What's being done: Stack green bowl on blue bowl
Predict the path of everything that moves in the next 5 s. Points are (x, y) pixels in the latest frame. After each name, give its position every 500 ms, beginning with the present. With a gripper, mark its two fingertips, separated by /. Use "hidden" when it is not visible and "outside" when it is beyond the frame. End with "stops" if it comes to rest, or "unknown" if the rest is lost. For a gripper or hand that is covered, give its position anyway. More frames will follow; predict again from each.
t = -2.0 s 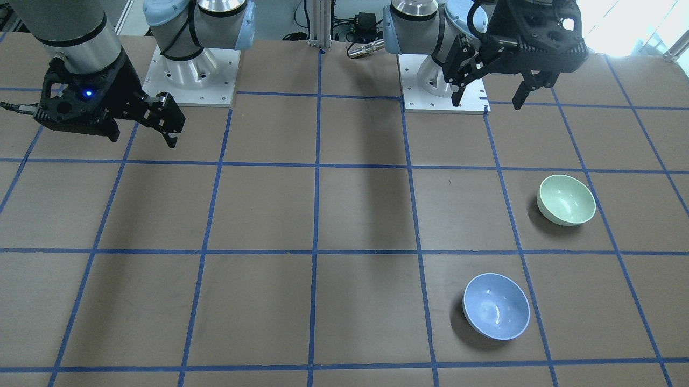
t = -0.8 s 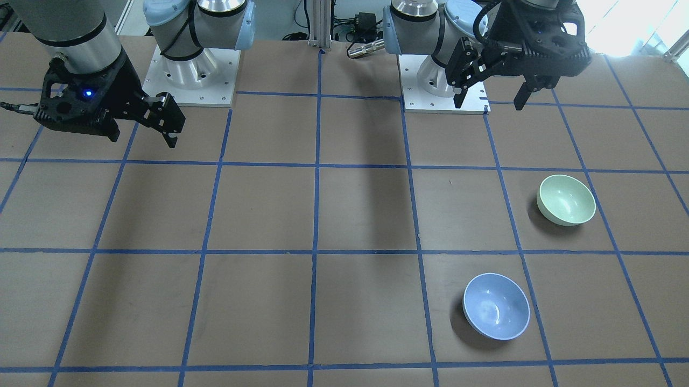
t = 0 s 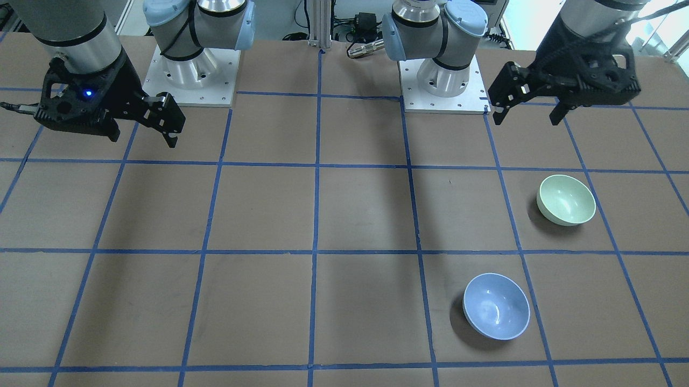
robot's left gripper: (571, 129)/(522, 129) (600, 154)/(558, 155) (615, 170)/(576, 166) (619, 186)/(583, 182) (609, 195)/(576, 192) (601, 203)/(571, 199) (593, 207)/(564, 203) (585, 208)/(565, 205) (577, 208)/(570, 207) stops

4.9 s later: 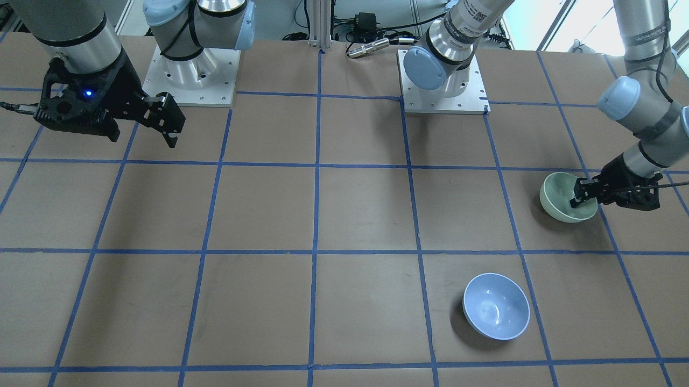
green bowl: (568, 198) (564, 197) (571, 196) (576, 201) (572, 224) (568, 247) (539, 276) (520, 293) (511, 296) (508, 295) (505, 298)
robot's left gripper: (575, 207)/(570, 206) (576, 206)/(572, 206) (582, 205)/(580, 204) (598, 204)/(596, 204) (620, 218)/(618, 217) (596, 250)/(593, 250) (551, 286)/(549, 286) (534, 298)/(532, 298) (527, 298)/(526, 298) (524, 296)/(522, 296) (537, 297)/(517, 298)

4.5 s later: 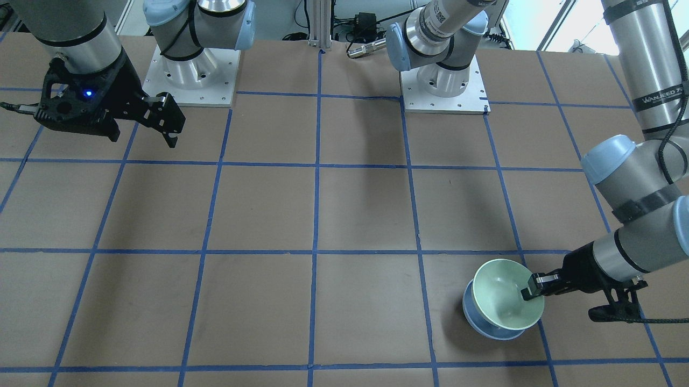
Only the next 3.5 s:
robot's left gripper: (524, 296)/(522, 296) (536, 297)/(517, 298) (553, 287)/(515, 286) (520, 236)/(471, 236) (506, 151)/(453, 149) (501, 124)/(448, 121) stops

